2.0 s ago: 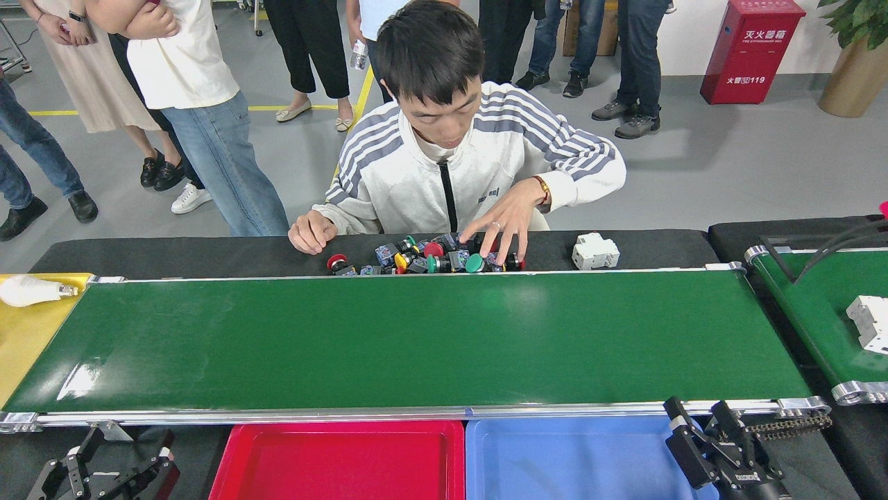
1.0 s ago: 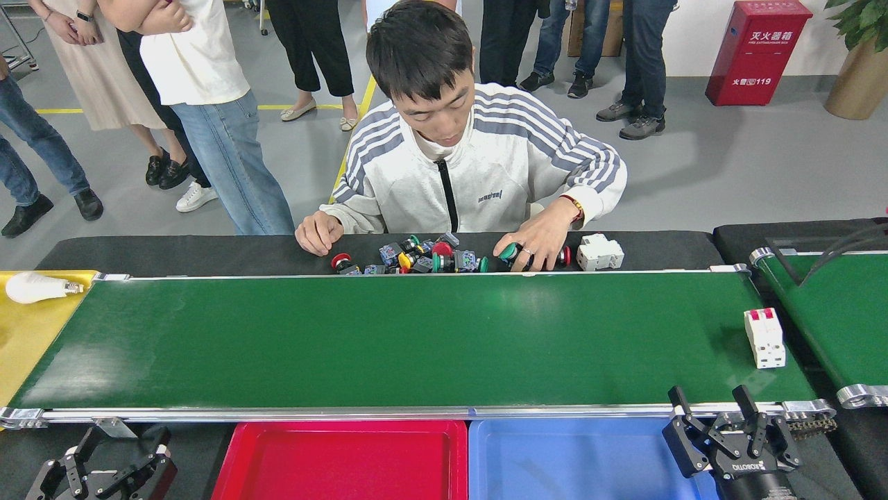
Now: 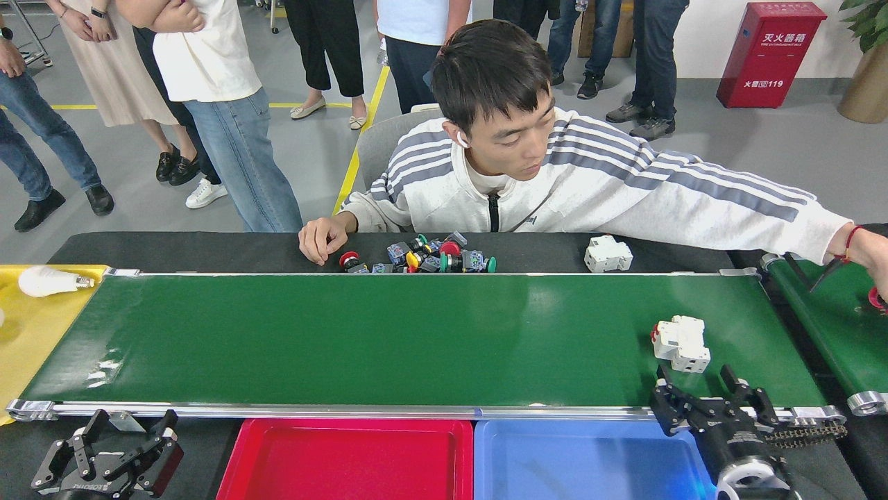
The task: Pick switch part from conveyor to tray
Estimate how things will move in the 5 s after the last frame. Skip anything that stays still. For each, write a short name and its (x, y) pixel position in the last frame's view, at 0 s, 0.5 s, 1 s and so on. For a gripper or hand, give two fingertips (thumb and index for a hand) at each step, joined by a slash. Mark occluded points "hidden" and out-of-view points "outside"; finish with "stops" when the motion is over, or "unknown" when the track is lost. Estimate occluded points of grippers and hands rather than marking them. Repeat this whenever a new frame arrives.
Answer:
white circuit breaker: (681, 343) (652, 346) (666, 365) (677, 443) (682, 488) (682, 489) (683, 489) (684, 487) hidden (699, 496) (697, 494)
white circuit breaker: (608, 254) (615, 256) (616, 256) (616, 256) (615, 256) (613, 256) (614, 256) (616, 256) (619, 256) (631, 260) (629, 260)
red push-button switch: (884, 300) (858, 311) (877, 349) (815, 378) (764, 394) (730, 394) (698, 390) (670, 384) (576, 402) (422, 484) (412, 478)
red push-button switch: hidden hidden (845, 315) (788, 334) (740, 344) (706, 343) (674, 342) (645, 342) (616, 342) (596, 344) (564, 343)
green push-button switch: hidden hidden hidden hidden (826, 317) (746, 315) (699, 318) (671, 318) (643, 319) (624, 322) (593, 319)
green push-button switch: (479, 261) (484, 261) (486, 261) (487, 262) (503, 250) (662, 260) (879, 325) (841, 338) (758, 356) (741, 362) (708, 359)
red push-button switch: (452, 246) (458, 246) (459, 246) (460, 249) (488, 260) hidden hidden (880, 339) (843, 355) (785, 385) (750, 383)
green push-button switch: (436, 264) (441, 264) (443, 264) (442, 262) hidden hidden hidden hidden hidden (883, 334) (848, 340)
yellow push-button switch: (416, 257) (422, 257) (423, 257) (422, 257) (420, 257) (419, 257) (420, 257) (422, 257) (421, 255) (428, 245) (482, 240)
red push-button switch: hidden hidden hidden hidden hidden (455, 250) (456, 250) (458, 250) (458, 250) (467, 249) (504, 244)
red push-button switch: (354, 264) (359, 262) (361, 262) (360, 262) (359, 262) (358, 262) (359, 262) (361, 262) (363, 262) (374, 260) (373, 260)
green push-button switch: (398, 254) (404, 254) (405, 254) (404, 254) (403, 254) (402, 254) (403, 254) (405, 254) (413, 256) (448, 262) (446, 262)
red push-button switch: (386, 269) (391, 268) (393, 268) (392, 268) (391, 268) (390, 268) (391, 268) (393, 268) (395, 268) (408, 267) (407, 267)
hand on the left: (341, 239)/(325, 260) (346, 240)/(330, 262) (347, 240)/(332, 262) (348, 235)/(337, 255) (347, 233)/(338, 252) (343, 236)/(332, 256) (342, 240)/(326, 261) (346, 239)/(332, 258) (352, 232)/(342, 251) (366, 231)/(356, 249) (364, 233)/(354, 253)
hand on the right: (873, 294)/(887, 308) (880, 302)/(887, 308) (871, 272)/(875, 284) (596, 261)/(612, 275) (478, 249)/(503, 263) (542, 226)/(563, 247) outside (776, 254)/(807, 272) (420, 241)/(439, 259) (435, 235)/(444, 254) (476, 226)/(488, 247)
robot's left gripper: (106, 413)/(171, 414) (107, 409)/(171, 410) (107, 410)/(172, 411) (107, 410)/(171, 411) (108, 411)/(172, 412) (108, 411)/(172, 412) (108, 411)/(172, 412) (109, 408)/(173, 408) (110, 407)/(174, 407) (125, 395)/(187, 397) (124, 401)/(186, 404)
robot's right gripper: (720, 369)/(661, 369) (656, 345)/(643, 345) (672, 366)/(658, 367) (720, 444)/(656, 447) (738, 441)/(679, 437) (744, 429)/(676, 425) (747, 398)/(682, 397) (688, 380)/(681, 380) (559, 391)/(554, 395) (449, 427)/(420, 488) (659, 420)/(601, 431)

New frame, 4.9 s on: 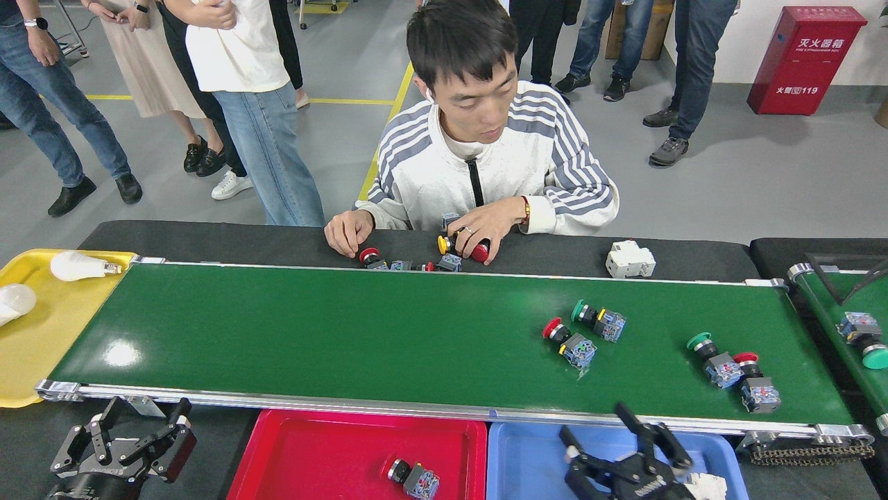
white circuit breaker: (630, 260) (627, 260) (634, 261) (641, 263) (648, 257) hidden hidden hidden (867, 326) (828, 343) (805, 355)
red push-button switch: (569, 343) (536, 342) (510, 340) (483, 338) (456, 336) (430, 335) (404, 331) (369, 330) (336, 328) (308, 325) (314, 324)
green push-button switch: (598, 319) (567, 318) (542, 317) (516, 316) (489, 314) (464, 313) (440, 310) (404, 309) (372, 308) (342, 307) (346, 309)
green push-button switch: (713, 360) (679, 357) (652, 358) (617, 353) (579, 343) (508, 359) (399, 482) (393, 487) stops
red push-button switch: (756, 383) (719, 379) (691, 380) (653, 374) (611, 360) (545, 369) (447, 462) stops
green push-button switch: (863, 339) (769, 349) (742, 350) (714, 351) (686, 350) (660, 349) (632, 347) (592, 343) (556, 340) (523, 338) (494, 336)
green push-button switch: hidden hidden hidden (846, 367) (788, 381) (757, 379) (728, 379) (686, 372) (648, 367) (613, 364) (579, 364)
yellow push-button switch: (450, 243) (647, 226) hidden hidden (840, 382) (806, 387) (775, 389) (731, 381) (691, 374) (656, 371) (628, 366)
red push-button switch: (472, 249) (666, 219) hidden hidden hidden (867, 337) (802, 369) (757, 363) (718, 358) (683, 356) (653, 354)
red push-button switch: (373, 260) (371, 260) (377, 259) (390, 259) (442, 261) (468, 258) (474, 258) (484, 252) (496, 249) (526, 245) (808, 201)
green push-button switch: (447, 262) (444, 262) (451, 262) (457, 262) (476, 263) (487, 264) (492, 264) (503, 261) (509, 261) (530, 264) (842, 209)
red push-button switch: (408, 267) (405, 267) (412, 266) (422, 266) (445, 267) hidden hidden hidden (519, 258) hidden hidden
hand on the left: (365, 232)/(355, 251) (359, 238)/(347, 258) (363, 238)/(349, 257) (400, 240)/(379, 261) (486, 253)/(453, 271) (491, 253)/(468, 271) (495, 253)/(473, 271) (495, 239)/(479, 259) (490, 228)/(483, 245) (453, 233)/(444, 240) outside
hand on the right: (448, 231)/(458, 251) (620, 203)/(640, 222) outside outside (624, 254)/(631, 261) outside outside outside (494, 244)/(512, 265) (515, 256)/(539, 275) (784, 213)/(843, 212)
robot's left gripper: (124, 400)/(186, 403) (122, 408)/(184, 410) (121, 406)/(183, 409) (120, 400)/(182, 403) (120, 396)/(183, 399) (120, 394)/(183, 397) (176, 343)/(234, 354) (294, 331)/(346, 346) (296, 333)/(346, 346) (294, 329)/(342, 337) (312, 327)/(318, 327)
robot's right gripper: (620, 409)/(567, 430) (737, 440)/(670, 435) (734, 405)/(668, 404) (668, 374)/(609, 378) (602, 351)/(592, 353) (533, 361)/(529, 362) (457, 413)/(418, 467) (663, 422)/(604, 428) (686, 403)/(622, 402) (620, 369)/(591, 370) (603, 369)/(595, 370)

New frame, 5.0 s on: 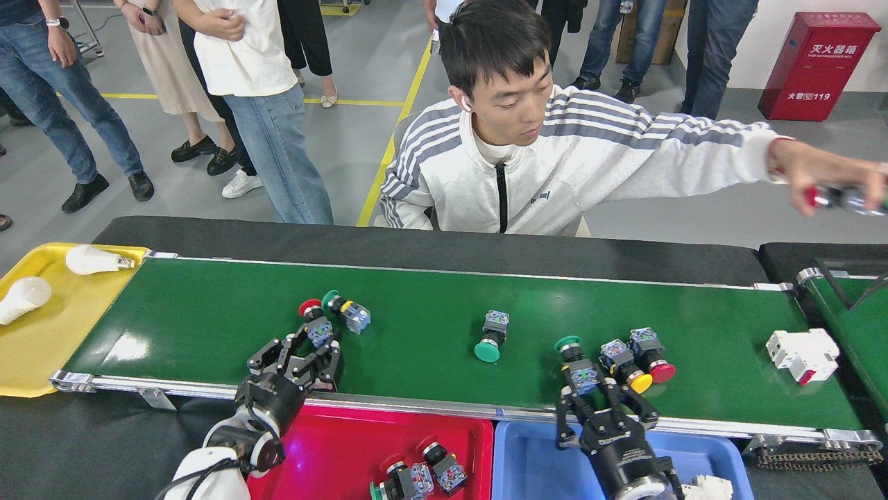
white circuit breaker: (706, 496) (713, 497) (713, 497) (710, 497) (702, 496) (687, 488) (672, 479) (682, 485) (685, 487) (689, 489) (692, 490)
white circuit breaker: (803, 356) (783, 360) (749, 357) (712, 353) (671, 346) (624, 338) (577, 332) (555, 334) (531, 335) (501, 335) (475, 335)
red push-button switch: (416, 478) (422, 478) (418, 481) (415, 481) (411, 481) (400, 483) (389, 485) (395, 484) (398, 484) stops
red push-button switch: (315, 324) (370, 460) (359, 474) (357, 474) (352, 472) (342, 475) (330, 476) (337, 475) (339, 475) stops
green push-button switch: (347, 310) (352, 324) (319, 324) (287, 322) (255, 321) (218, 323) (210, 326) (262, 367) hidden hidden hidden
red push-button switch: (443, 465) (444, 467) (440, 474) (437, 474) (433, 471) (422, 471) (410, 472) (418, 472) (421, 473) stops
green push-button switch: (491, 336) (471, 333) (438, 332) (405, 331) (370, 328) (329, 329) (283, 335) (284, 335) (268, 335) (241, 333) (216, 330)
green push-button switch: (576, 364) (455, 443) (458, 444) (455, 443) (451, 442) (439, 440) (426, 443) (434, 443) (438, 444) stops
yellow push-button switch: (626, 365) (603, 367) (567, 365) (532, 361) (488, 341) (443, 316) (399, 317) (379, 316) (354, 316) (327, 315) (303, 312)
red push-button switch: (651, 354) (629, 356) (595, 354) (560, 350) (521, 346) (471, 336) (414, 365) hidden hidden hidden hidden
red push-button switch: (832, 197) hidden (879, 358) (815, 386) (776, 378) (725, 364) (674, 354) (652, 359) (626, 361) (596, 362) (568, 361)
green push-button switch: (869, 204) hidden hidden hidden (880, 349) (769, 350) (717, 340) (697, 346) (673, 348) (642, 348) (612, 341)
red push-button switch: hidden hidden (529, 244) (567, 261) (723, 258) (857, 304) (844, 295) (815, 323) (784, 343) (755, 351) (726, 351)
hand on the left: outside outside (525, 225)/(540, 259) (534, 226)/(541, 243) (527, 225)/(545, 236) (510, 225)/(527, 233) (489, 224)/(507, 231) (500, 224)/(518, 231) (504, 224)/(521, 231) stops
hand on the right: (808, 210)/(869, 207) outside (516, 212)/(527, 235) (539, 257)/(556, 265) (705, 237)/(723, 234) (835, 301)/(849, 283) (818, 291)/(817, 270) (795, 316)/(814, 320) (768, 306)/(804, 313) (555, 214)/(562, 228) (523, 221)/(521, 239)
robot's left gripper: (318, 329)/(324, 330) (344, 421)/(381, 466) (224, 393)/(278, 405) (207, 333)/(259, 350) (222, 316)/(267, 330) (201, 323)/(251, 329) (197, 322)/(246, 323) (254, 312)/(292, 322) (302, 433)/(344, 477) (201, 408)/(259, 417) (151, 362)/(211, 364)
robot's right gripper: (594, 370)/(585, 372) (492, 417)/(444, 462) (614, 432)/(557, 451) (645, 402)/(584, 411) (542, 346)/(489, 364) (467, 329)/(462, 332) (407, 362)/(400, 368) (376, 408)/(327, 466) (697, 385)/(634, 388) (688, 401)/(626, 408) (589, 351)/(542, 366)

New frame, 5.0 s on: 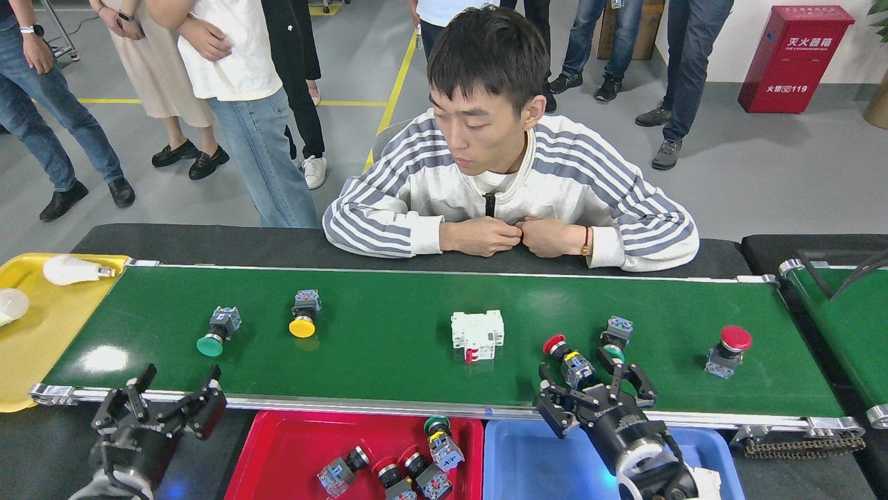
white circuit breaker: (692, 490) (692, 490) (672, 479) (678, 479) (693, 487) (706, 496) (703, 496) (696, 493) (683, 487) (667, 477) (666, 475)
white circuit breaker: (477, 335) (448, 333) (397, 335) (371, 335) (356, 331) (341, 326) (311, 325) (276, 325) (233, 333) (181, 341) (171, 331)
red push-button switch: (402, 483) (402, 483) hidden (397, 486) (407, 482) (417, 478) (414, 478) hidden (391, 486) (382, 487) (379, 487)
red push-button switch: (344, 471) (344, 471) (328, 475) (331, 473) (342, 466) (347, 458) (339, 457) (334, 459) (312, 467) (294, 474) (290, 475)
red push-button switch: (426, 474) (426, 474) (411, 476) (415, 474) (428, 472) (440, 469) (439, 469) (435, 469) (424, 470) (409, 473) (406, 474)
green push-button switch: (218, 331) (192, 329) (141, 341) (181, 335) (283, 397) (366, 470) (357, 472) (353, 473) (345, 477) (333, 481) (330, 481)
green push-button switch: (443, 443) (442, 443) (426, 444) (430, 443) (442, 442) (454, 442) (453, 443) (449, 443) (438, 444) (426, 445) (425, 446)
yellow push-button switch: (305, 312) (279, 311) (226, 320) (226, 312) (236, 298) (234, 287) (205, 287) (172, 289) (126, 298) (74, 312) (32, 333)
red push-button switch: (570, 361) (535, 361) (385, 457) (373, 484) (374, 497) (383, 496) (383, 497) (376, 497) (367, 498) (357, 499) (354, 499)
green push-button switch: (615, 342) (583, 339) (530, 335) (504, 336) (488, 336) (471, 335) (439, 334) (404, 333) (361, 335) (314, 341) (283, 342)
red push-button switch: (728, 351) (695, 350) (637, 339) (610, 340) (593, 346) (574, 346) (526, 341) (409, 434) (360, 443) (338, 444) (333, 446)
hand on the left: (508, 224)/(522, 233) (504, 222)/(517, 233) (468, 207)/(479, 222) outside outside (461, 222)/(473, 229) (457, 221)/(469, 229) (452, 222)/(464, 229) (436, 220)/(448, 229) (417, 219)/(430, 230) (413, 222)/(426, 231)
hand on the right: (523, 221)/(522, 239) (515, 225)/(516, 241) (472, 213)/(468, 227) (479, 224)/(472, 233) (473, 224)/(465, 231) (464, 220)/(455, 227) (464, 222)/(454, 228) (460, 222)/(450, 228) (435, 218)/(428, 227) (416, 218)/(414, 227) (419, 222)/(414, 230)
robot's left gripper: (156, 368)/(216, 370) (150, 337)/(205, 336) (135, 337)/(174, 331) (149, 336)/(153, 336) (305, 389)/(327, 410) (280, 399)/(331, 425) (156, 403)/(219, 399) (190, 354)/(249, 357) (196, 349)/(251, 348) (165, 353)/(202, 346) (161, 346)/(169, 344)
robot's right gripper: (598, 353)/(546, 369) (540, 356)/(534, 358) (415, 418)/(372, 473) (609, 392)/(553, 409) (695, 383)/(634, 387) (571, 347)/(560, 351) (544, 350)/(536, 353) (446, 416)/(405, 472) (659, 376)/(604, 393) (724, 394)/(665, 399) (727, 379)/(668, 385)

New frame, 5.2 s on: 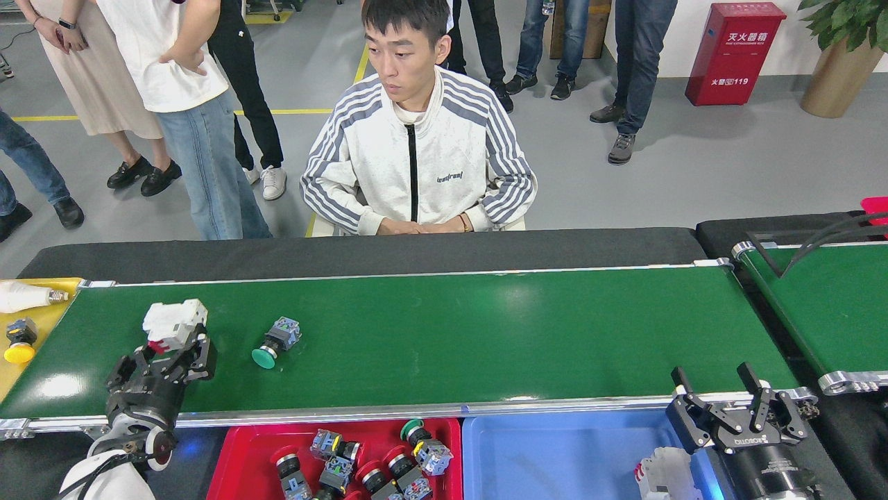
white circuit breaker: (667, 475) (677, 481) (677, 481) (679, 482) (679, 482) (654, 471) (633, 461) (638, 462) (684, 484) stops
white circuit breaker: (175, 325) (418, 406) (532, 467) (537, 469) (537, 469) (513, 466) (494, 463) (499, 464) (543, 471) stops
red push-button switch: (380, 487) hidden (386, 486) (387, 486) (387, 486) (365, 492) (345, 496) (351, 495) (395, 487) (410, 493) (404, 495)
red push-button switch: (291, 475) (301, 472) (301, 472) (302, 472) (302, 472) (276, 485) (254, 494) (260, 492) (309, 472) (311, 473) (304, 477)
red push-button switch: (407, 474) (416, 474) (415, 475) (415, 476) (415, 476) (393, 481) (374, 485) (380, 485) (422, 477) (432, 480) (428, 482)
green push-button switch: (332, 481) hidden (341, 481) (343, 481) (343, 481) (319, 489) (302, 494) (307, 492) (350, 477) (363, 474) (357, 476)
green push-button switch: (426, 446) (437, 447) (433, 449) (430, 451) (430, 451) (406, 455) (387, 459) (392, 458) (436, 451) stops
yellow push-button switch: (21, 340) (40, 329) (38, 331) (39, 329) (39, 329) hidden hidden hidden (48, 325) (102, 305) (318, 260)
green push-button switch: (276, 342) (259, 338) (226, 340) (199, 340) (168, 339) (96, 364) (37, 386) (90, 385) (286, 396) (383, 477) (377, 480)
red push-button switch: (334, 446) (343, 444) (344, 444) (346, 444) (346, 444) (320, 456) (301, 465) (307, 463) (352, 442) (363, 436) (356, 439)
hand on the left: (415, 224)/(427, 232) (425, 222)/(437, 231) (423, 222)/(436, 231) (425, 222)/(437, 231) (425, 222)/(437, 231) (393, 225)/(406, 235) (366, 229)/(379, 238) (368, 228)/(379, 238) (370, 218)/(369, 235) (109, 257)/(74, 256) (281, 231)/(281, 238)
hand on the right: (423, 224)/(416, 231) (436, 224)/(427, 231) (434, 224)/(426, 231) (436, 224)/(427, 231) (436, 224)/(427, 231) (404, 227)/(396, 234) (377, 230)/(369, 237) (383, 230)/(375, 237) (444, 228)/(433, 233) outside (426, 192)/(419, 206)
robot's left gripper: (179, 328)/(186, 327) (412, 412)/(422, 421) (477, 436)/(525, 485) (188, 393)/(248, 404) (103, 413)/(164, 416) (42, 379)/(104, 379) (4, 390)/(66, 381) (91, 372)/(99, 371) (291, 381)/(334, 421) (224, 399)/(277, 424) (100, 426)/(165, 429)
robot's right gripper: (742, 369)/(680, 372) (756, 375)/(689, 372) (754, 378)/(688, 378) (746, 393)/(681, 398) (750, 392)/(685, 397) (735, 380)/(673, 389) (711, 371)/(652, 386) (693, 368)/(637, 386) (767, 375)/(702, 380) (779, 423)/(710, 429) (793, 440)/(721, 438)

